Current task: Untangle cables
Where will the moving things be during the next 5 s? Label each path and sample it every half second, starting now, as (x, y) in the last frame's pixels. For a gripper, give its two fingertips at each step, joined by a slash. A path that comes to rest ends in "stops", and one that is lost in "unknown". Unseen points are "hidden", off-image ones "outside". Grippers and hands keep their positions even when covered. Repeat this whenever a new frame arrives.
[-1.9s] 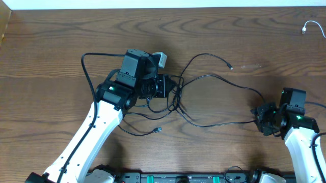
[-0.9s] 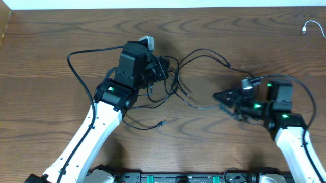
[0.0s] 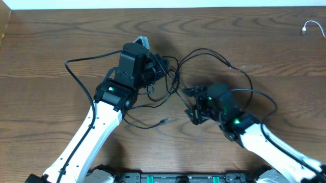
long black USB cable: (169, 88) (169, 89) (170, 91) (172, 93) (177, 95) (177, 99) stops
short black cable: (209, 84) (205, 79) (198, 71) (193, 64) (197, 64) (205, 71) (208, 76) (210, 78) stops
left gripper: (167, 60)/(169, 63) (167, 62)/(169, 64) (167, 64)/(169, 67) (163, 68)/(167, 73) (152, 74)/(161, 83) (153, 77)/(163, 87) (153, 78)/(163, 88) (154, 82)/(165, 92) (155, 89)/(168, 99) (157, 97)/(170, 105) (157, 101)/(170, 107)
right gripper: (186, 111)/(183, 91) (180, 103)/(179, 89) (184, 98)/(183, 90) (192, 89)/(191, 87) (213, 82)/(214, 79) (232, 92)/(234, 89) (236, 100)/(239, 93) (237, 103)/(240, 95) (234, 101)/(237, 92) (231, 100)/(233, 90) (229, 99)/(232, 90)

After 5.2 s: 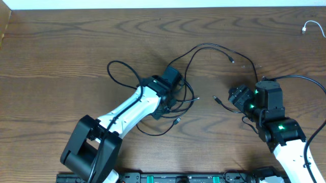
long black USB cable: (177, 99) (177, 99) (177, 99) (177, 99) (175, 100) (172, 101) stops
short black cable: (210, 78) (210, 78) (210, 78) (210, 78) (209, 78) (209, 79) (208, 80) (208, 79) (236, 78) (264, 92) (274, 108)
left gripper: (157, 102)/(170, 107) (159, 102)/(170, 108) (161, 102)/(171, 109) (163, 103)/(170, 109) (166, 98)/(171, 102) (167, 94)/(171, 98) (167, 93)/(171, 96) (167, 93)/(171, 96) (169, 92)/(172, 95) (171, 91)/(174, 94) (172, 90)/(175, 94)
right gripper: (229, 99)/(232, 90) (228, 100)/(231, 90) (228, 100)/(230, 91) (227, 101)/(230, 92) (224, 93)/(225, 83) (203, 82)/(203, 73) (172, 72)/(173, 65) (160, 65)/(161, 61) (208, 51)/(209, 48) (248, 63)/(248, 60) (259, 84)/(258, 81)

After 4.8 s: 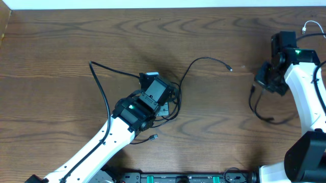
long black USB cable: (171, 103) (171, 103) (171, 103) (171, 103) (171, 103) (171, 103) (171, 103) (171, 103) (170, 104) (169, 105) (165, 108)
short black cable: (273, 106) (275, 112) (277, 114) (279, 114) (280, 115) (280, 115) hidden hidden hidden (323, 107) (323, 107)
left gripper: (172, 90)/(175, 94) (172, 90)/(175, 94) (172, 90)/(175, 94) (172, 90)/(175, 94) (172, 90)/(175, 94) (172, 90)/(175, 94) (172, 90)/(175, 94) (172, 90)/(175, 94) (171, 90)/(175, 94) (163, 84)/(176, 93) (113, 94)/(144, 86)
right gripper: (257, 83)/(256, 80) (263, 87)/(263, 83) (255, 95)/(257, 86) (243, 103)/(247, 89) (252, 101)/(253, 93) (257, 100)/(257, 96) outside outside outside outside (228, 65)/(226, 53)

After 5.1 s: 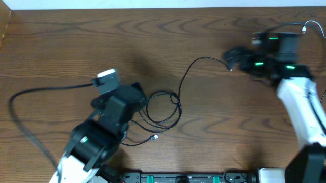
long black USB cable: (164, 109) (164, 109) (163, 109) (168, 87) (200, 36) (232, 12) (233, 23) (236, 32) (239, 32) (239, 32) (244, 28)
left gripper: (101, 97)/(137, 84) (76, 116)/(116, 95) (77, 117)/(116, 96) stops
right gripper: (228, 65)/(226, 53) (173, 105)/(168, 94) (169, 113)/(163, 103) (180, 84)/(177, 78) (216, 33)/(213, 28) (245, 14)/(244, 9) (241, 27)/(241, 21) (241, 36)/(241, 25) (211, 45)/(208, 30) (194, 51)/(190, 38) (210, 48)/(207, 36)

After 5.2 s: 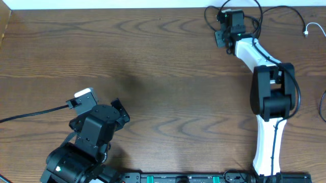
right gripper: (220, 45)/(216, 33) (256, 21)/(252, 10) (262, 28)/(261, 17) (259, 24)/(259, 13) (255, 20)/(256, 9) (251, 17)/(252, 5) (290, 8)/(290, 1) (303, 45)/(307, 47) (307, 93)/(317, 106) (310, 132)/(325, 152) outside

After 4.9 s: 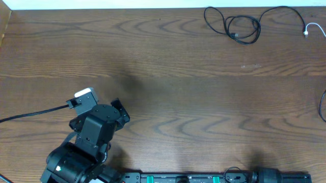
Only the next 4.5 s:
right gripper: outside outside outside outside outside (255, 144)/(307, 133) (247, 127)/(292, 111) (244, 112)/(284, 97) (247, 104)/(283, 95) (249, 98)/(282, 94)

